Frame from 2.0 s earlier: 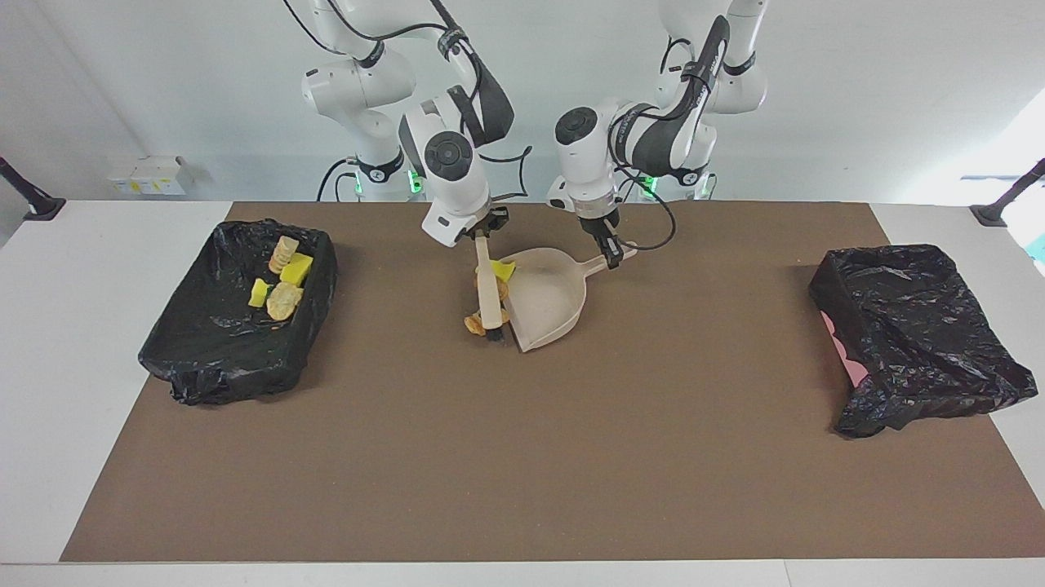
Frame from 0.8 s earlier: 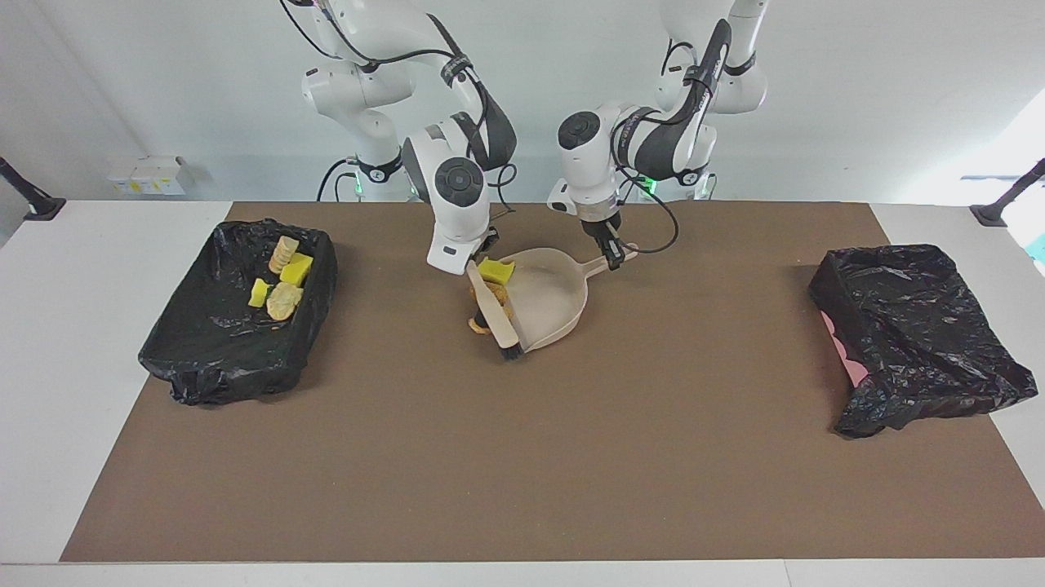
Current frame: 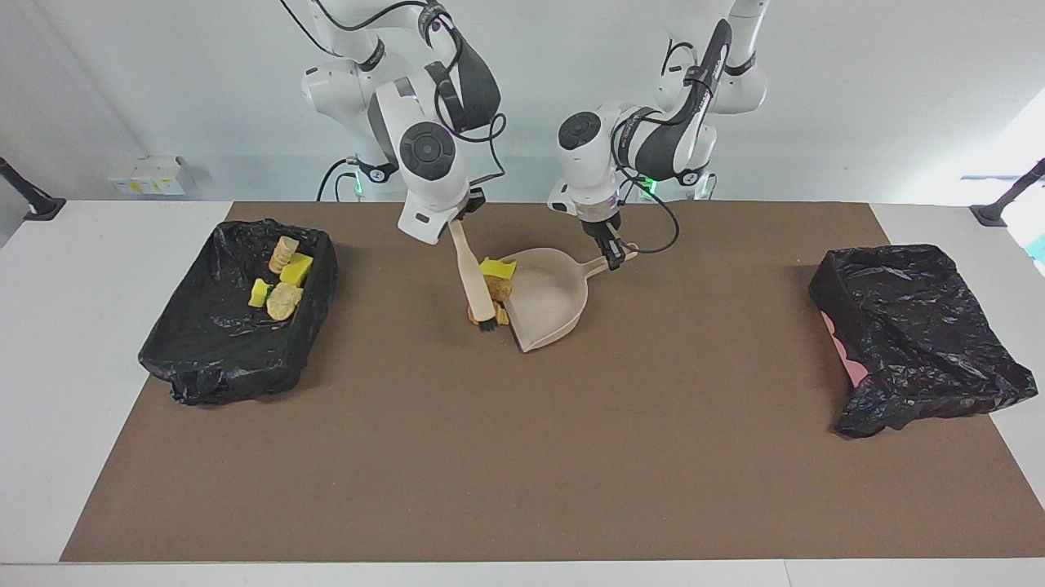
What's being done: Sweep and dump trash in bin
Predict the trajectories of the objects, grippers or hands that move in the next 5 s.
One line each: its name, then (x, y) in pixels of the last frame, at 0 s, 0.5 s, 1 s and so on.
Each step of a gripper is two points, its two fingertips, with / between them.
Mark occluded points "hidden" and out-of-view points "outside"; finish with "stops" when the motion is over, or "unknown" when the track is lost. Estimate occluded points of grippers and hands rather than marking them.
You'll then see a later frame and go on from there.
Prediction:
beige hand brush with black bristles: (473, 279) (447, 291) (489, 274) (518, 259) (500, 251) (483, 242) (488, 238) (495, 237) (498, 237) (504, 231) (528, 226)
beige dustpan: (547, 295) (547, 295) (544, 292) (550, 293) (580, 305) (610, 316) (642, 322) (752, 303) (840, 286) (897, 288) (954, 296)
yellow sponge piece: (498, 269) (496, 269) (519, 263) (542, 261) (567, 273) (591, 285) (621, 288) (730, 271) (817, 255) (868, 258) (920, 266)
brown oval bread roll: (495, 289) (493, 289) (526, 286) (560, 287) (587, 298) (615, 310) (648, 315) (760, 301) (851, 287) (910, 286) (956, 290)
small golden croissant: (488, 315) (488, 313) (509, 308) (533, 307) (559, 315) (586, 323) (616, 327) (728, 309) (818, 293) (876, 293) (880, 302)
robot's left gripper: (608, 259)/(614, 268) (608, 259)/(614, 268) (606, 256)/(612, 266) (608, 257)/(614, 268) (638, 272)/(644, 283) (688, 294)/(693, 307) (758, 306)/(764, 320) (864, 299)/(869, 314) (962, 274)/(970, 288) outside outside
robot's right gripper: (446, 220)/(459, 216) (424, 240)/(435, 236) (473, 228)/(484, 223) (478, 212)/(489, 208) (459, 193)/(470, 190) (457, 186)/(468, 183) (466, 187)/(477, 184) (466, 189)/(477, 185) (475, 188)/(486, 185) (487, 181)/(498, 178) (518, 179)/(529, 178)

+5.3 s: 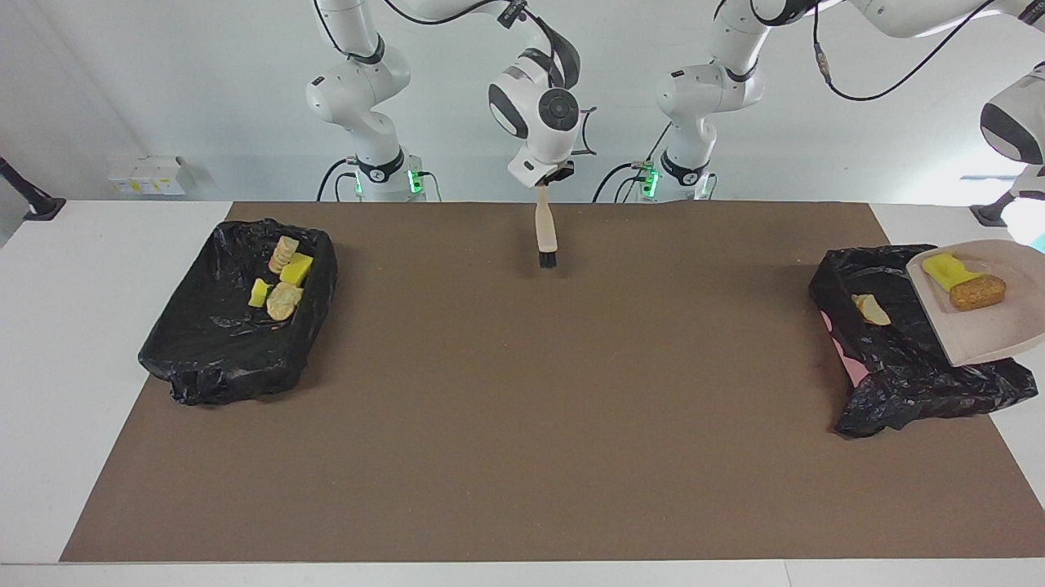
beige dustpan: (985, 300) (1013, 294) (1022, 277) (1020, 272) (1010, 268) (1015, 263) (981, 269) (941, 280) (896, 295) (816, 306) (719, 315)
yellow sponge piece: (949, 271) (973, 266) (972, 254) (943, 265) (893, 282) (890, 287) (890, 287) (890, 287) hidden (890, 287) (890, 287)
brown oval bread roll: (978, 292) (906, 305) (906, 310) (906, 310) (906, 310) (906, 310) (906, 310) (906, 310) hidden (906, 310) (906, 310)
robot's left gripper: outside outside outside outside outside outside outside (1025, 209)/(1042, 220) (944, 220)/(962, 229) (854, 223)/(871, 230) (739, 232)/(755, 237)
robot's right gripper: (536, 183)/(547, 183) (540, 188)/(551, 189) (540, 189)/(550, 190) (536, 188)/(557, 190) (514, 179)/(551, 183) (453, 163)/(498, 163) (365, 153)/(418, 155) (290, 158)/(347, 164) (260, 144)/(320, 151) (249, 152)/(311, 157) (247, 143)/(311, 147)

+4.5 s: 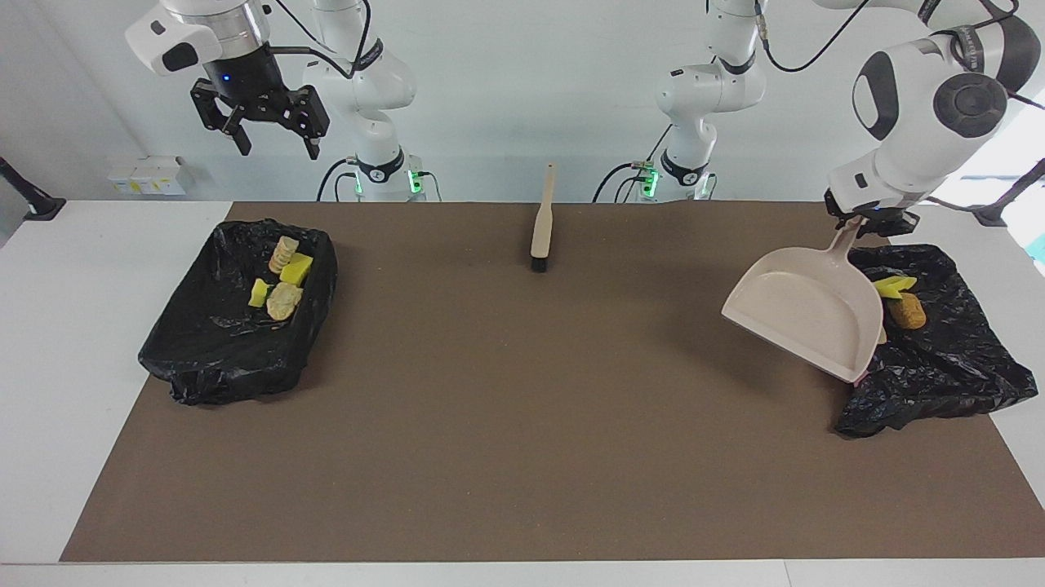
beige dustpan: (810, 307) (714, 314) (644, 303) (564, 348) (544, 355) (550, 365) stops
robot's left gripper: (847, 224)/(864, 231) (729, 231)/(745, 236) (616, 228)/(632, 230) (555, 272)/(569, 274) (538, 282)/(551, 284) (537, 295)/(564, 298) (561, 303)/(604, 305) (638, 322)/(684, 326) (719, 313)/(770, 319) (779, 279)/(834, 282) (806, 240)/(863, 241)

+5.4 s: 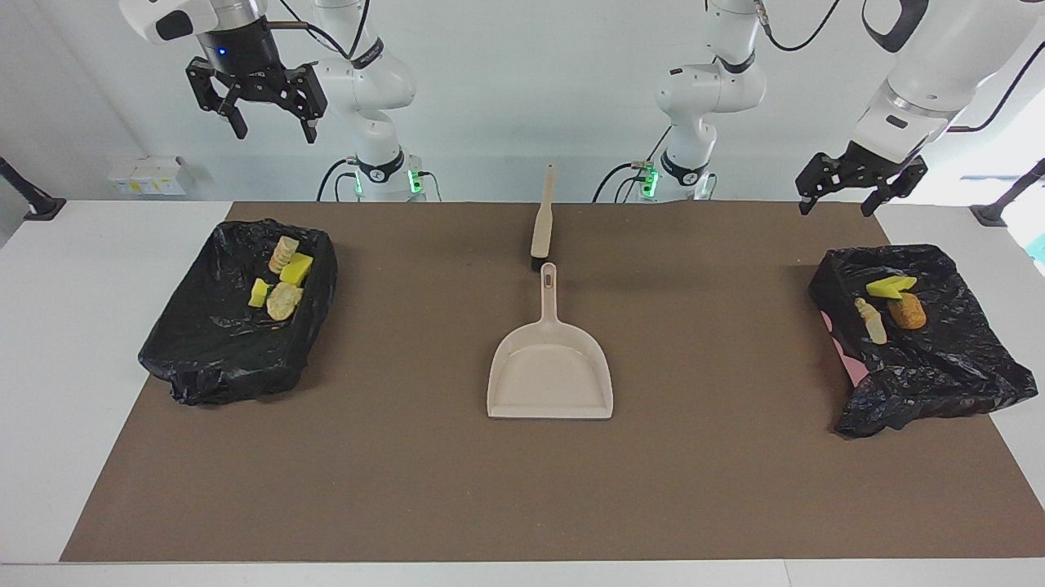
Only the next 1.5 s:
robot's left gripper: (807, 209)/(865, 210) (800, 185)/(857, 187) stops

